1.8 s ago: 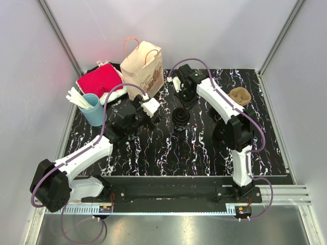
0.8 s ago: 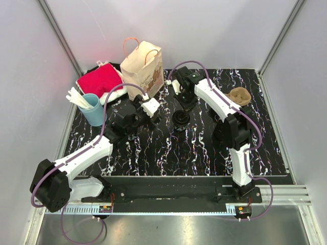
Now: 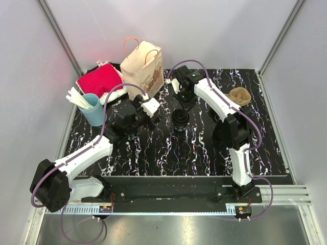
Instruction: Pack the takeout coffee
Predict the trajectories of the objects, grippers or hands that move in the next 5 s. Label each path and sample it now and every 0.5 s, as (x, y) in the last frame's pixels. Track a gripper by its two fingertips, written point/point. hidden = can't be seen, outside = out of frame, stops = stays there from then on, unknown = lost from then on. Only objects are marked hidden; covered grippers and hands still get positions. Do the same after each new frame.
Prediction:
robot's left gripper: (147, 103)/(160, 117) (147, 103)/(160, 117) (147, 103)/(160, 117) (147, 103)/(160, 117) (147, 103)/(160, 117) (147, 103)/(160, 117) (147, 104)/(160, 117) (147, 104)/(160, 117) (147, 103)/(161, 116) (148, 104)/(161, 117) (155, 106)/(167, 119)
robot's right gripper: (186, 113)/(186, 113) (185, 113)/(185, 113) (187, 114)/(187, 114) (187, 114)/(187, 114) (187, 114)/(187, 114) (187, 114)/(187, 113) (187, 113)/(187, 112) (186, 113)/(187, 112) (185, 113)/(187, 112) (184, 113)/(187, 111) (186, 111)/(194, 106)

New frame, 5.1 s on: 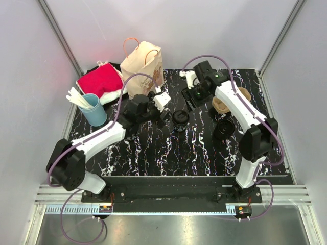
robot's left gripper: (159, 105)/(170, 118) (166, 105)/(176, 116) (170, 107)/(179, 114) (170, 109)/(179, 116) (171, 111)/(180, 117) (171, 111)/(180, 117) (172, 111)/(180, 116) (169, 109)/(178, 115) (165, 113)/(173, 120) (165, 115)/(173, 121) (166, 118)/(174, 123)
robot's right gripper: (189, 111)/(197, 106) (192, 113)/(199, 109) (190, 112)/(196, 109) (189, 112)/(196, 110) (189, 113)/(195, 110) (187, 114)/(193, 113) (185, 113)/(192, 113) (183, 114)/(191, 114) (181, 115)/(188, 115) stops

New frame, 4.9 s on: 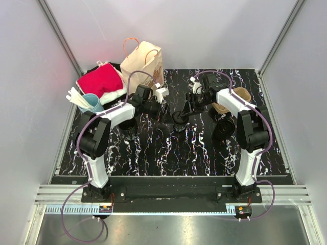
robot's left gripper: (165, 117)/(174, 122) (167, 115)/(174, 118) (169, 116)/(173, 117) (169, 118)/(173, 119) (168, 121)/(172, 122) (169, 121)/(172, 121) (171, 122)/(173, 122) (171, 120)/(174, 121) (172, 118)/(176, 119) (178, 115)/(182, 120) (180, 124)/(183, 130)

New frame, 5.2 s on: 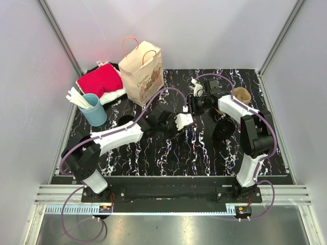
robot's left gripper: (178, 128)/(180, 134) (178, 129)/(179, 136) (181, 133)/(182, 140) (182, 135)/(182, 140) (182, 133)/(183, 141) (182, 127)/(183, 136) (183, 126)/(185, 135) (187, 125)/(188, 133) (187, 125)/(189, 132) (186, 124)/(188, 132) (171, 106)/(177, 115)

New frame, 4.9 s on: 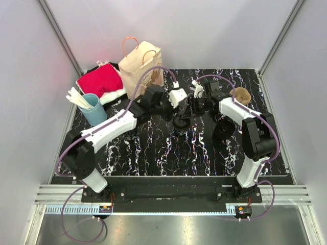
robot's left gripper: (173, 106)/(178, 115) (173, 115)/(179, 121) (174, 117)/(179, 121) (175, 119)/(180, 121) (176, 119)/(181, 120) (177, 119)/(181, 120) stops
robot's right gripper: (183, 118)/(186, 118) (183, 118)/(186, 118) (183, 118)/(186, 118) (183, 118)/(186, 118) (183, 118)/(187, 118) (183, 119)/(189, 118) (187, 120)/(191, 119) (189, 128)/(192, 129) (189, 128)/(191, 129) (189, 126)/(190, 127) (189, 126)/(189, 127)

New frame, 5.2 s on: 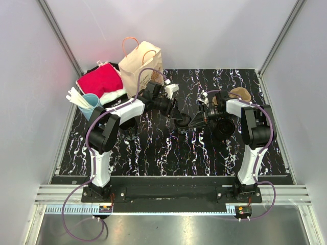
black lidded coffee cup: (182, 124) (182, 124) (182, 123) (181, 123) (181, 122) (180, 121) (179, 118) (176, 115) stops
robot's left gripper: (178, 116)/(182, 119) (177, 116)/(182, 119) (177, 116)/(182, 118) (177, 116)/(182, 119) (177, 116)/(181, 118) (177, 116)/(182, 119) (176, 115)/(181, 118) (168, 122)/(173, 123) (167, 117)/(172, 120) (166, 105)/(172, 111) (166, 112)/(171, 118)
robot's right gripper: (189, 126)/(189, 127) (189, 126)/(189, 127) (189, 125)/(189, 126) (189, 125)/(189, 126) (188, 125)/(189, 126) (188, 129)/(188, 129) (191, 127)/(191, 127) (188, 117)/(190, 117) (188, 115)/(193, 116) (188, 114)/(192, 116) (185, 112)/(188, 114)

